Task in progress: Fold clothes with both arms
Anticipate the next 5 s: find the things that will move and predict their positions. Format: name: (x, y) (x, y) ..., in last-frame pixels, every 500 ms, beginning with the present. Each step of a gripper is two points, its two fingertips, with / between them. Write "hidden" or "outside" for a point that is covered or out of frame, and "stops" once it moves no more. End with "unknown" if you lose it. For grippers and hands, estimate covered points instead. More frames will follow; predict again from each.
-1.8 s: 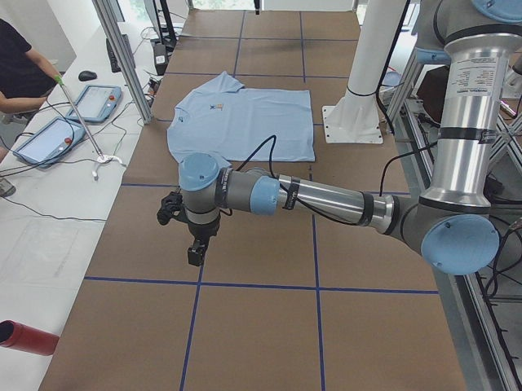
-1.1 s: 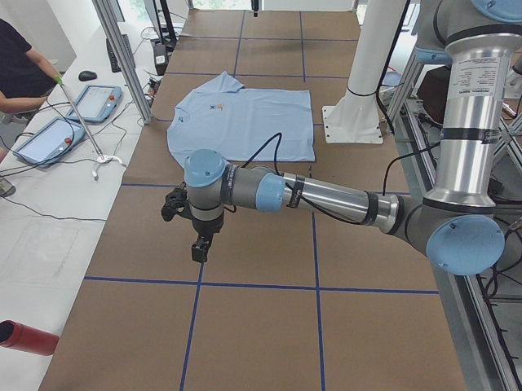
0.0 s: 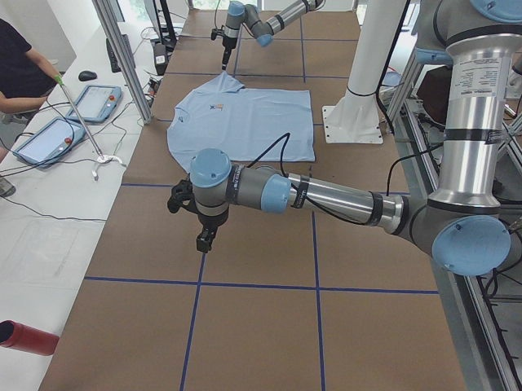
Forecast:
robot's left gripper: (208, 248)/(220, 221) (205, 247)/(219, 221) (205, 247)/(219, 221) (205, 246)/(218, 220) (204, 243)/(218, 218) (200, 239)/(215, 214) (185, 209)/(196, 186) (186, 181)/(192, 161) (190, 187)/(192, 170) (197, 185)/(198, 173) (198, 186)/(199, 176)
robot's right gripper: (225, 70)/(227, 63) (225, 75)/(227, 69) (225, 75)/(226, 71) (226, 73)/(226, 73) (217, 83)/(217, 82) (214, 99)/(214, 99) (211, 101)/(214, 97) (227, 85)/(230, 81) (233, 79)/(235, 76) stops

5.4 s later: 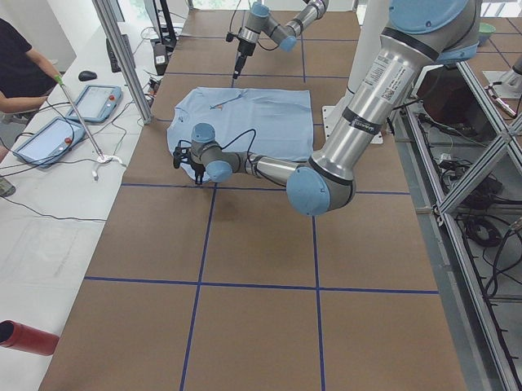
robot's left gripper: (199, 185)/(199, 178) (199, 169)/(199, 169) (206, 138)/(206, 138) (211, 129)/(211, 128) (227, 119)/(225, 104) (234, 117)/(233, 101) (235, 119)/(233, 103) stops
robot's right gripper: (235, 79)/(238, 76) (235, 79)/(238, 76) (235, 80)/(238, 77) (235, 80)/(238, 77) (244, 81)/(248, 77) (281, 90)/(287, 83) (299, 96)/(306, 88) (305, 96)/(311, 89) (309, 91)/(310, 89) stops

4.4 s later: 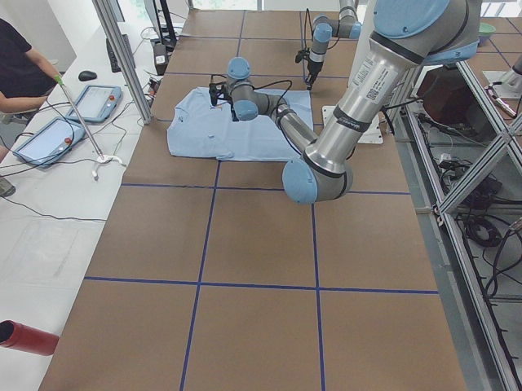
robot's left gripper: (234, 120)/(232, 104) (235, 123)/(233, 107) (235, 123)/(233, 107) (235, 124)/(233, 108) (235, 124)/(233, 108) (245, 125)/(242, 108) (279, 138)/(274, 123) (301, 157)/(296, 144) (311, 163)/(306, 153) (314, 164)/(310, 155) (315, 165)/(312, 158)

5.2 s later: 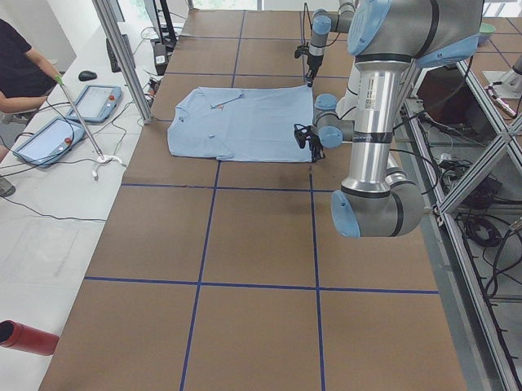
light blue T-shirt: (243, 124) (243, 123) (242, 122) (241, 121) (232, 120) (223, 120) (220, 120) stops
robot's left gripper: (314, 162)/(313, 160) (317, 157)/(316, 156) (322, 137)/(322, 137) (301, 129)/(301, 128) (255, 124)/(255, 124) (216, 138)/(216, 137) (200, 145)/(200, 144) (197, 148)/(197, 148) (196, 148)/(196, 147) (195, 150)/(195, 144) (194, 137)/(194, 130)
robot's right gripper: (310, 87)/(310, 87) (310, 86)/(310, 86) (316, 74)/(316, 74) (301, 66)/(301, 66) (261, 69)/(261, 69) (226, 71)/(226, 71) (211, 81)/(211, 81) (210, 82)/(210, 82) (210, 83)/(210, 83) (209, 83)/(210, 83) (224, 83)/(227, 81)

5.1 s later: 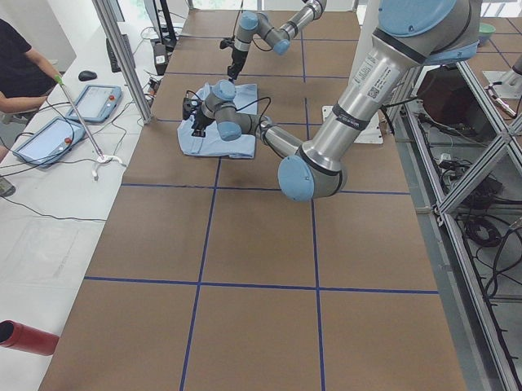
light blue T-shirt: (219, 121) (219, 121) (219, 121) (224, 118) (235, 114) (247, 110) (287, 98) (291, 97) stops
robot's left gripper: (194, 136)/(194, 129) (194, 135)/(194, 128) (195, 134)/(195, 127) (195, 134)/(195, 127) (195, 134)/(195, 127) (195, 132)/(195, 125) (200, 123)/(200, 116) (225, 118)/(224, 109) (266, 130)/(261, 116) (282, 135)/(276, 123) (284, 137)/(279, 127)
robot's right gripper: (231, 83)/(234, 80) (250, 83)/(257, 80) (252, 87)/(259, 83) (250, 89)/(257, 86) (254, 86)/(255, 86) (286, 71)/(286, 71) (336, 69)/(336, 68) (328, 75)/(331, 69) (295, 72)/(302, 67) (286, 76)/(294, 71) (286, 78)/(293, 72)

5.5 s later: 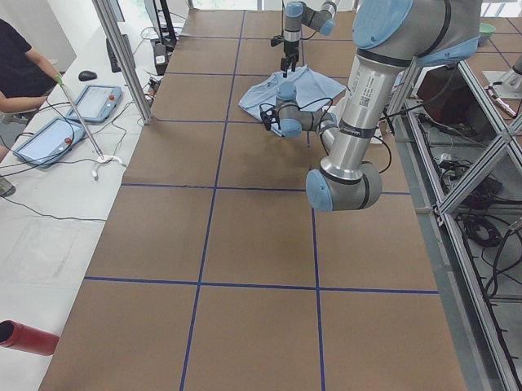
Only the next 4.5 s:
light blue T-shirt: (292, 97) (290, 98) (282, 102) (260, 111) (241, 118) stops
robot's left gripper: (284, 137)/(280, 128) (282, 132)/(282, 132) (262, 131)/(262, 131) (209, 123)/(209, 122) (189, 124)/(189, 120) (206, 120)/(205, 110) stops
robot's right gripper: (286, 78)/(293, 72) (286, 78)/(293, 72) (285, 78)/(292, 73) (283, 81)/(290, 76) (277, 85)/(285, 81) (278, 101)/(283, 93) (284, 105)/(283, 93) stops

